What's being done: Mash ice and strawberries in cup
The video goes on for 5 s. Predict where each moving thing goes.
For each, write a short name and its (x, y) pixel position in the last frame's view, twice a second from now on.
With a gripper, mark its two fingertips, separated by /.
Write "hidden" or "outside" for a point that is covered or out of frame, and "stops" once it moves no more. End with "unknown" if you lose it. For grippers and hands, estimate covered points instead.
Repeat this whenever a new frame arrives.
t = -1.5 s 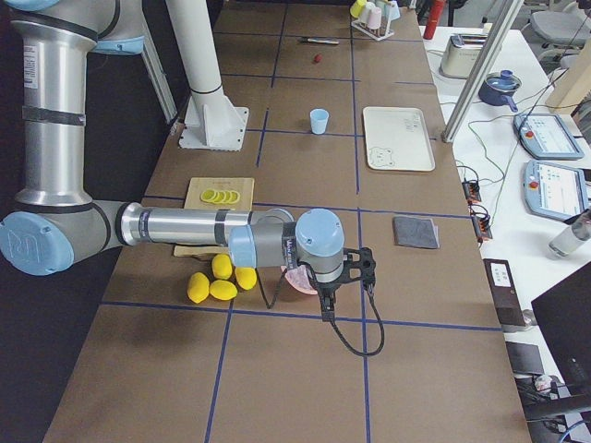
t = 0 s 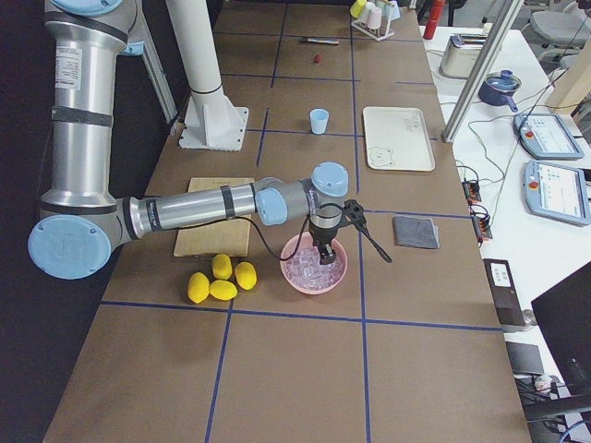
clear ice cube: (317, 276) (317, 276) (317, 276) (317, 276) (317, 276) (318, 271) (324, 249) (329, 227) (334, 201) (332, 149) (327, 118)
robot's right gripper: (316, 245)/(323, 263) (312, 255)/(318, 269) (309, 260)/(314, 274) (307, 263)/(312, 276) (305, 265)/(311, 278) (306, 267)/(310, 278) (308, 267)/(310, 273) (311, 249)/(314, 255) (330, 197)/(333, 202) (335, 139)/(337, 145) (326, 112)/(326, 116)

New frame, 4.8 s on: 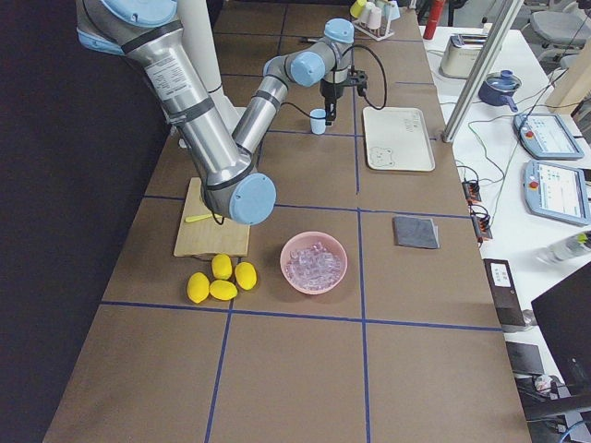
clear ice cube: (331, 122) (323, 114) (321, 109) (320, 107) hidden hidden hidden hidden hidden hidden hidden
clear bottle with black cap: (571, 247) (539, 230) (533, 227) stops
robot's right gripper: (328, 121)/(329, 125) (323, 108)/(323, 112) (322, 105)/(322, 109) (321, 104)/(321, 108) (320, 102)/(320, 111) (323, 98)/(323, 112) (334, 115)/(336, 132) (330, 160)/(336, 180) (318, 211)/(325, 235) (313, 238)/(318, 263) (310, 244)/(314, 267)

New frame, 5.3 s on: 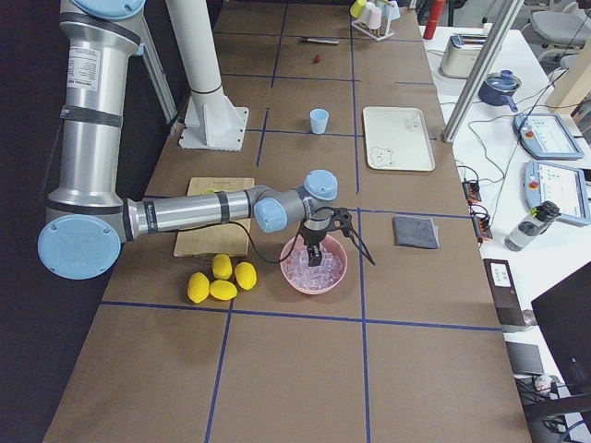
clear ice cube: (308, 264) (308, 264) (308, 264) (308, 264) (308, 264) (308, 264) (308, 264) (312, 251) (319, 227) (325, 203) (323, 168)
robot's right gripper: (307, 244)/(312, 265) (304, 249)/(308, 265) (300, 250)/(304, 265) (298, 252)/(302, 266) (299, 252)/(302, 266) (300, 251)/(304, 265) (300, 252)/(304, 265) (304, 257)/(305, 263) (309, 244)/(310, 250) (321, 198)/(322, 204) (323, 142)/(324, 147)

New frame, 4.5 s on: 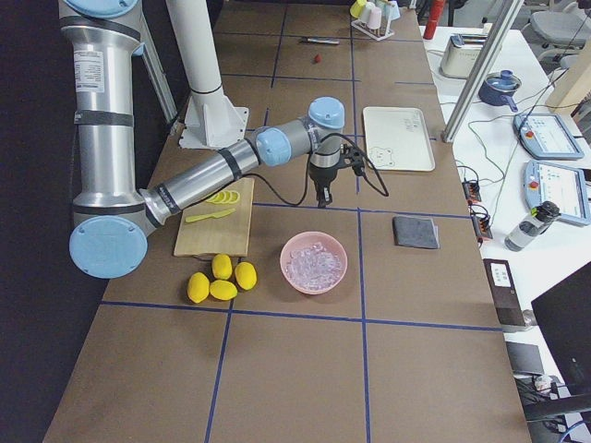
clear ice cube: (325, 204) (323, 169) (322, 134) (320, 105) hidden hidden hidden hidden hidden hidden hidden
robot's right gripper: (320, 199)/(322, 205) (323, 143)/(324, 149) (317, 111)/(317, 116) (322, 102)/(322, 105) (322, 105)/(322, 109) (318, 105)/(318, 114) (326, 95)/(325, 109) (336, 108)/(338, 125) (337, 154)/(343, 175) (327, 208)/(336, 231) (323, 239)/(330, 263)

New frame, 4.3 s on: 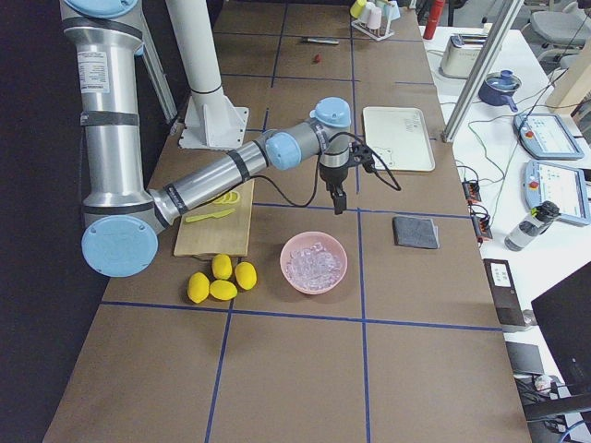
clear ice cube: (326, 269) (326, 269) (326, 269) (326, 269) (326, 269) (326, 269) (326, 269) (328, 261) (331, 248) (334, 234) (339, 186)
robot's right gripper: (330, 192)/(338, 214) (324, 232)/(332, 256) (321, 249)/(327, 273) (319, 252)/(325, 276) (316, 252)/(322, 273) (317, 254)/(322, 271) (318, 256)/(322, 269) (318, 258)/(321, 268) (322, 256)/(324, 262) (330, 227)/(332, 233) (340, 181)/(342, 186)

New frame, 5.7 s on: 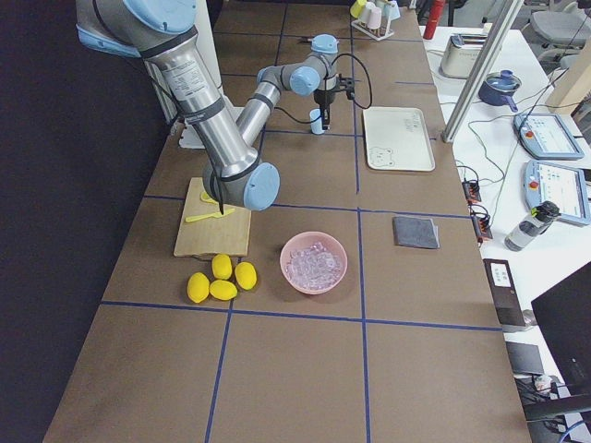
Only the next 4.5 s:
clear ice cube: (326, 128) (319, 118) (318, 114) (316, 112) hidden hidden hidden hidden hidden hidden
robot's left gripper: outside outside outside outside outside outside outside outside (330, 3)/(328, 9) (327, 17)/(326, 25)
robot's right gripper: (324, 125)/(325, 129) (319, 114)/(319, 118) (316, 112)/(316, 115) (315, 109)/(315, 112) (316, 108)/(316, 111) (315, 102)/(316, 113) (317, 97)/(318, 110) (334, 97)/(336, 111) (350, 115)/(354, 130) (356, 131)/(362, 148)

